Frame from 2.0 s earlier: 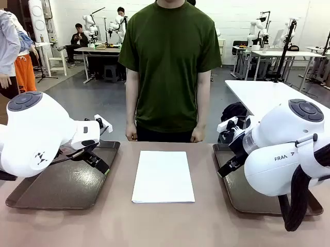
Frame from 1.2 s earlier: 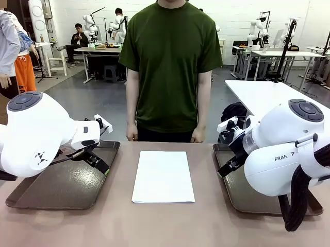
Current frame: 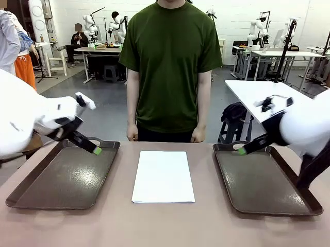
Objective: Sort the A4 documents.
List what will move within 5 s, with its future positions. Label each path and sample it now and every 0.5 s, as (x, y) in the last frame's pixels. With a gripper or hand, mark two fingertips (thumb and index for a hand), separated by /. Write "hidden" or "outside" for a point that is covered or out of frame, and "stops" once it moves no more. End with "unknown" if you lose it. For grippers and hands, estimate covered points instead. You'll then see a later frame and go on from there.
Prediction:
white A4 sheet: (163, 176) (163, 176) (163, 176) (163, 176) (163, 176) (163, 176) (161, 162) (158, 103) (157, 96) (160, 94) (154, 102)
hand on the left: (136, 140)/(132, 141) (136, 140)/(132, 141) (137, 140)/(133, 141) (137, 134)/(137, 137) (142, 138)/(139, 141) (152, 156)/(137, 157) (140, 144)/(138, 149) (144, 104)/(153, 110) (141, 100)/(153, 105) (139, 98)/(154, 106) (140, 102)/(147, 108)
hand on the right: (192, 142)/(195, 143) (192, 142)/(195, 143) (192, 142)/(195, 143) (194, 141)/(197, 143) (192, 139)/(195, 140) (186, 133)/(189, 134) (186, 126)/(188, 129) (183, 102)/(174, 111) (183, 97)/(172, 104) (184, 96)/(174, 103) (179, 99)/(171, 106)
robot's left gripper: (99, 152)/(84, 141) (72, 146)/(61, 137) (71, 148)/(60, 139) (72, 151)/(61, 143) (72, 149)/(61, 140) stops
robot's right gripper: (256, 144)/(240, 152) (283, 132)/(270, 136) (289, 130)/(278, 134) stops

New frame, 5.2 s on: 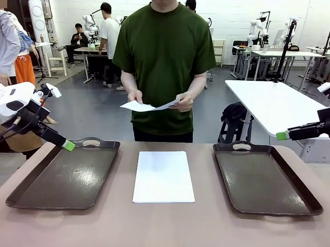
white A4 sheet: (152, 106) (156, 103) (149, 109) (139, 126) (146, 125) (152, 125) (154, 126) (157, 125) (159, 123) stops
hand on the left: (141, 103)/(144, 109) (141, 100)/(151, 107) (137, 105)/(142, 110) (131, 113)/(134, 116) (137, 112)/(141, 114) (142, 112)/(146, 114) (144, 112)/(148, 114) (147, 112)/(150, 114) (148, 112)/(152, 113) stops
hand on the right: (177, 100)/(170, 107) (179, 97)/(171, 107) (196, 107)/(196, 118) (241, 137)/(257, 143) (240, 138)/(257, 145) (241, 139)/(258, 147) (242, 140)/(258, 148) (243, 140)/(259, 147) stops
robot's right gripper: (289, 132)/(278, 136) (289, 132)/(278, 136) (289, 132)/(278, 136) (289, 132)/(278, 136) (289, 132)/(278, 136) (269, 147)/(259, 142) (235, 149)/(228, 133) (217, 147)/(214, 128) (199, 144)/(196, 125) (188, 137)/(186, 117) (183, 135)/(181, 115)

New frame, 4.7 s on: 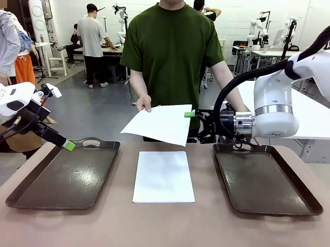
white A4 sheet: (161, 123) (161, 122) (161, 122) (161, 122) (160, 123) (161, 125) (165, 128) (170, 131) (179, 131) (211, 134) (226, 146)
hand on the left: (150, 111)/(153, 113) (150, 111)/(153, 113) (150, 110)/(153, 112) (149, 111)/(152, 113) (149, 111)/(150, 114) (147, 115)/(146, 118) (145, 124)/(143, 126) (142, 133)/(140, 135) (141, 138)/(137, 140) stops
robot's right gripper: (186, 135)/(184, 116) (181, 132)/(179, 112) (179, 129)/(178, 114) (177, 125)/(176, 120) (176, 123)/(176, 122) (175, 121)/(175, 120) (176, 121)/(176, 121) (176, 121)/(176, 121) (181, 119)/(181, 119) (221, 118)/(221, 118) (232, 126)/(232, 125)

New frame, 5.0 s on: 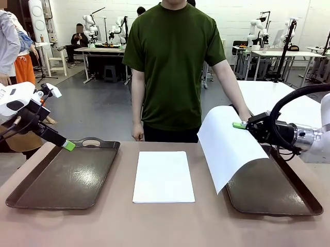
white A4 sheet: (226, 146) (230, 172) (247, 168) (250, 176) (256, 175) (260, 174) (260, 174) (259, 176) stops
hand on the right: (244, 138)/(261, 146) (245, 137)/(261, 146) (245, 137)/(261, 145) (246, 137)/(262, 145) (247, 137)/(262, 145) (247, 137)/(263, 144) (247, 137)/(263, 144) (247, 133)/(260, 139) (246, 129)/(257, 134) (199, 135)/(201, 138) (199, 137)/(201, 140)
robot's right gripper: (232, 126)/(232, 125) (235, 155)/(235, 155) (255, 154)/(255, 154) (259, 163)/(259, 163) (267, 158)/(267, 158) (267, 164)/(267, 164) (268, 163)/(266, 161) (279, 162)/(269, 158) (291, 163)/(275, 158) (293, 160)/(276, 155) (293, 160)/(276, 155)

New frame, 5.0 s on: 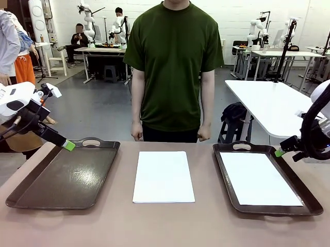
white A4 sheet: (163, 177) (163, 177) (163, 177) (163, 177) (163, 177) (163, 177) (163, 177) (163, 176) (158, 172) (160, 149) (164, 121)
hand on the left: (140, 137)/(137, 140) (141, 137)/(138, 140) (142, 137)/(139, 140) (142, 138)/(139, 140) (141, 138)/(138, 140) (141, 138)/(138, 140) (144, 124)/(145, 128) (150, 156)/(137, 157) (141, 148)/(134, 148) (141, 132)/(140, 134) (143, 114)/(149, 119)
hand on the right: (199, 137)/(201, 140) (199, 137)/(201, 140) (199, 137)/(201, 140) (198, 136)/(200, 140) (198, 137)/(200, 140) (197, 137)/(199, 140) (191, 137)/(194, 141) (187, 135)/(191, 138) (179, 131)/(182, 134) (181, 120)/(179, 125) (185, 109)/(177, 115)
robot's right gripper: (293, 160)/(276, 155) (293, 160)/(276, 155) (293, 159)/(276, 154) (290, 115)/(283, 114) (278, 124)/(279, 130) (271, 139)/(273, 146) (269, 143)/(269, 149) stops

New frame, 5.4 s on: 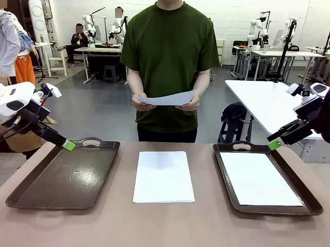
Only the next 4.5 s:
white A4 sheet: (167, 99) (172, 101) (171, 95) (167, 110) (168, 113) (170, 115) (171, 115) (169, 115) (166, 115) (166, 115)
hand on the left: (144, 100)/(155, 107) (147, 102)/(159, 109) (150, 99)/(163, 107) (107, 129)/(91, 136) (107, 132)/(92, 140) (107, 134)/(93, 142) (106, 135)/(92, 142) (104, 134)/(90, 140) (103, 131)/(87, 139) (102, 131)/(84, 138)
hand on the right: (189, 100)/(176, 107) (192, 101)/(179, 108) (195, 99)/(181, 107) (194, 105)/(183, 112) (191, 110)/(185, 108) (189, 112)/(184, 107) (188, 112)/(183, 106) (186, 111)/(182, 105) stops
robot's left gripper: (72, 148)/(61, 139) (72, 148)/(61, 139) (72, 148)/(61, 139) (72, 148)/(61, 139) (72, 148)/(61, 139) (72, 148)/(61, 139) (79, 146)/(68, 143) (103, 129)/(93, 137) (123, 120)/(114, 133) (134, 112)/(127, 127)

